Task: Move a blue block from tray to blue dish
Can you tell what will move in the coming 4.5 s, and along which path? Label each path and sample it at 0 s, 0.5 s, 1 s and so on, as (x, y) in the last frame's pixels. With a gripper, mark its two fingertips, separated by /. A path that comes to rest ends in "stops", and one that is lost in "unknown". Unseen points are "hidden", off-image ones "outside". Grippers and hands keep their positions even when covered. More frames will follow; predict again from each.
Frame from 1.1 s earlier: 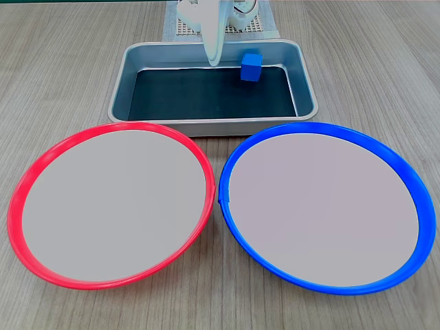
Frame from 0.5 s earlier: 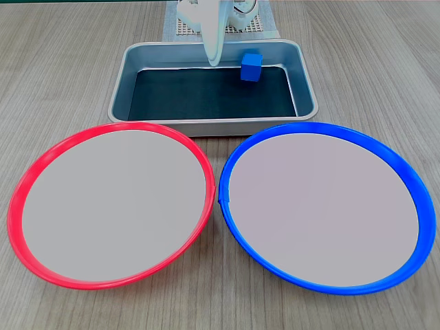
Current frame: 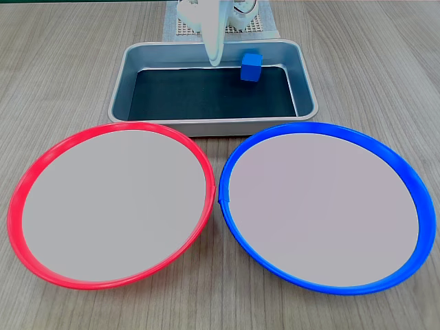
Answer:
blue block: (251, 67) (251, 67) (251, 67) (265, 58) (305, 151) (332, 218) (336, 228) stops
white gripper: (212, 64)/(216, 65) (221, 32)/(233, 31) (233, 60)/(270, 63) (250, 60)/(280, 63) (290, 152)/(320, 164) (293, 190)/(303, 199) (238, 122)/(241, 126) (198, 67)/(200, 69) (199, 65)/(201, 67) (199, 64)/(202, 65)

